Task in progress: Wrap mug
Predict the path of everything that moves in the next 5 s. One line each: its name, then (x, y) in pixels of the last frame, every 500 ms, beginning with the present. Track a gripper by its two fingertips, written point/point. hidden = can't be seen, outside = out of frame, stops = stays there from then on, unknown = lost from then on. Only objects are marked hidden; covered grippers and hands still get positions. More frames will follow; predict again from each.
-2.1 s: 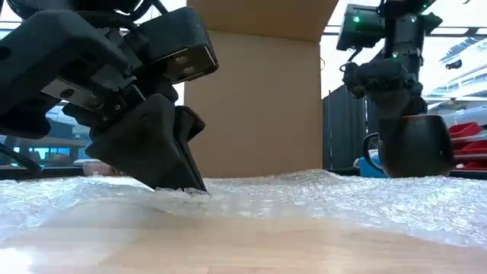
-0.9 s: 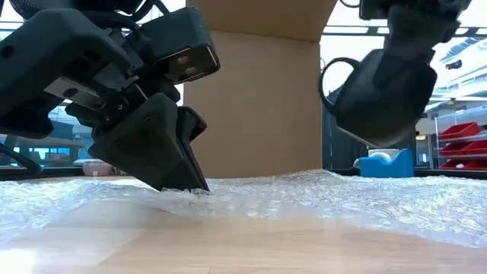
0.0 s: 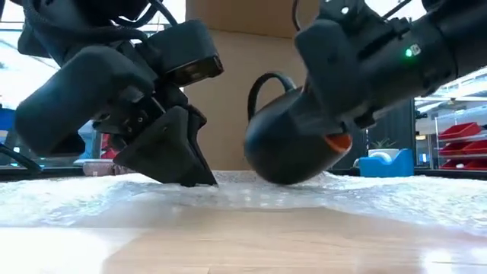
black mug with orange interior: (295, 133) (274, 137) (268, 137) (264, 137) (265, 136) (266, 135) (261, 137) (255, 139) (254, 139) (253, 139) (248, 138)
clear bubble wrap sheet: (257, 193) (255, 196) (255, 196) (256, 196) (256, 196) (256, 196) (251, 195) (246, 193) stops
left gripper: (202, 186)/(218, 185) (202, 188)/(217, 186) (203, 188)/(218, 186) (207, 191)/(221, 188) (208, 191)/(222, 188) (208, 191)/(223, 188) (178, 191)/(194, 188) (158, 155)/(172, 151) (177, 91)/(187, 84) (197, 77)/(206, 69) (193, 102)/(200, 94)
right gripper: (288, 116)/(294, 117) (266, 127)/(273, 130) (257, 139)/(266, 137) (251, 148)/(264, 138) (291, 111)/(300, 109) (305, 66)/(312, 78) (278, 69)/(288, 84) (266, 86)/(277, 97) (265, 85)/(277, 97) (266, 82)/(276, 94) (266, 50)/(274, 67)

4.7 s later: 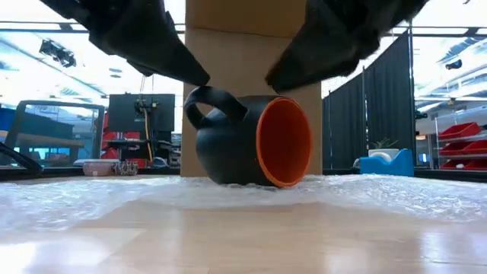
black mug with orange interior: (252, 139) (245, 138) (251, 139) (245, 140) (237, 140) (236, 141) (240, 145) (241, 145) (245, 145) stops
clear bubble wrap sheet: (245, 193) (243, 190) (243, 186) (243, 186) (243, 186) (247, 179) (247, 172) (247, 172) (247, 175) stops
left gripper: (202, 86)/(210, 78) (187, 112)/(193, 105) (183, 145)/(191, 138) (183, 156)/(191, 148) (210, 167)/(220, 158) (259, 141)/(267, 135) (269, 143)/(276, 137) (269, 145)/(276, 139) (256, 127)/(263, 120) (243, 109)/(249, 101) (212, 141)/(219, 135)
right gripper: (266, 79)/(275, 92) (266, 30)/(272, 51) (326, 101)/(335, 109) (476, 152)/(485, 154) (485, 183)/(485, 183) (485, 185)/(485, 183) (358, 160)/(368, 164) (369, 138)/(380, 142) (384, 124)/(394, 130) (398, 111)/(409, 118) (330, 111)/(344, 120)

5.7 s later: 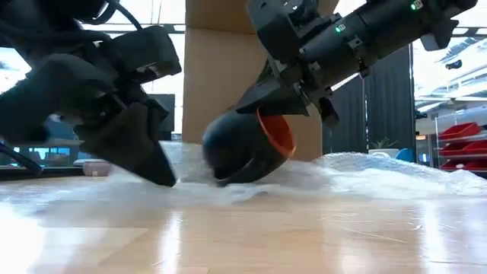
black mug with orange interior: (248, 146) (280, 120) (299, 120) (318, 120) (317, 124) (304, 130) (298, 137) (317, 141) (322, 143) (324, 139) (325, 135)
clear bubble wrap sheet: (251, 178) (247, 181) (244, 187) (241, 193) (238, 196) (235, 199) (232, 201) (232, 202) (233, 202) (237, 201) (242, 200)
left gripper: (168, 187)/(177, 182) (128, 202)/(148, 198) (95, 208)/(119, 203) (63, 213)/(89, 209) (37, 217)/(58, 212) (16, 220)/(26, 214) (0, 222)/(0, 215) (0, 222)/(0, 215) (0, 223)/(1, 216) (0, 226)/(6, 220) (0, 229)/(12, 224)
right gripper: (236, 110)/(253, 122) (257, 83)/(271, 94) (283, 103)/(296, 101) (309, 123)/(321, 108) (317, 141)/(324, 121) (311, 157)/(313, 138) (307, 162)/(300, 144) (307, 115)/(289, 97) (321, 59)/(314, 50) (322, 80)/(323, 77) (323, 102)/(331, 104)

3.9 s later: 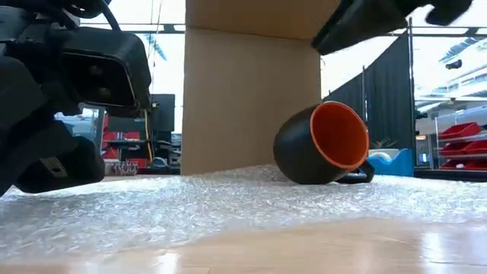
black mug with orange interior: (322, 144) (323, 140) (325, 136) (330, 129) (342, 120) (344, 126) (341, 134) (336, 127) (340, 107) (362, 99) (400, 107)
clear bubble wrap sheet: (232, 202) (236, 201) (241, 200) (244, 200) (245, 202) (246, 202) (247, 202) (249, 201) (253, 201) (251, 201) (243, 200)
left gripper: (0, 222)/(0, 215) (0, 225)/(5, 219) (0, 228)/(11, 223) (0, 230)/(14, 226) (0, 231)/(14, 227) (2, 230)/(19, 227) (4, 229)/(25, 226) (16, 227)/(38, 224) (35, 223)/(59, 221) (21, 223)/(45, 221) (0, 217)/(13, 214)
right gripper: (320, 55)/(312, 45) (322, 76)/(321, 72) (323, 98)/(330, 99) (326, 104)/(337, 107) (333, 87)/(341, 89) (333, 93)/(342, 94) (330, 104)/(338, 105) (324, 96)/(333, 97) (327, 68)/(336, 70) (344, 61)/(353, 63) (375, 78)/(384, 79)

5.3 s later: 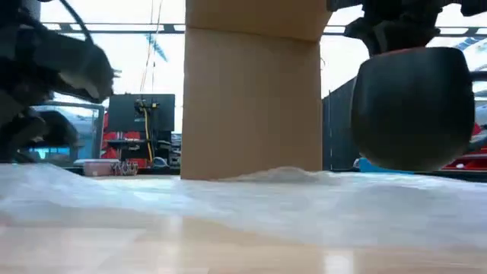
black mug with orange interior: (417, 109) (404, 101) (403, 104) (417, 117) (417, 120) (396, 106) (404, 121) (400, 124) (378, 123) (347, 109) (331, 89)
clear bubble wrap sheet: (240, 200) (237, 209) (236, 211) (236, 205) (241, 201) (249, 203) stops
left gripper: (0, 209)/(0, 205) (0, 184)/(6, 181) (0, 170)/(13, 167) (0, 171)/(19, 168) (0, 163)/(16, 159) (43, 117)/(60, 119) (124, 62)/(171, 49) (197, 52)/(268, 23) (231, 73)/(304, 58) (211, 84)/(269, 79) (145, 103)/(154, 99)
right gripper: (393, 83)/(403, 84) (382, 69)/(391, 70) (380, 66)/(389, 67) (389, 76)/(398, 78) (391, 81)/(400, 83) (378, 66)/(387, 68) (382, 85)/(392, 86) (379, 89)/(389, 90) (364, 88)/(373, 90) (339, 70)/(349, 72) (331, 44)/(340, 46)

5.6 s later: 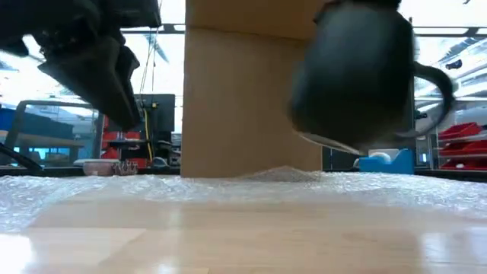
black mug with orange interior: (360, 78) (341, 78) (323, 79) (339, 86) (333, 124) (326, 126) (320, 128) stops
clear bubble wrap sheet: (247, 191) (250, 199) (253, 206) (255, 212) (255, 213) (255, 213) (255, 213) (255, 213) (254, 210) (252, 206) (251, 202)
left gripper: (128, 131)/(142, 123) (123, 153)/(140, 142) (118, 174)/(138, 161) (105, 184)/(129, 173) (102, 130)/(114, 123) (105, 129)/(116, 121) (70, 141)/(84, 132) (34, 167)/(54, 157) (21, 174)/(43, 165) (24, 162)/(45, 156) (27, 152)/(46, 148)
right gripper: (352, 33)/(361, 36) (337, 32)/(346, 35) (322, 31)/(331, 34) (333, 38)/(342, 41) (321, 81)/(330, 84) (314, 84)/(323, 86) (294, 69)/(305, 71) (288, 49)/(297, 53) outside outside outside

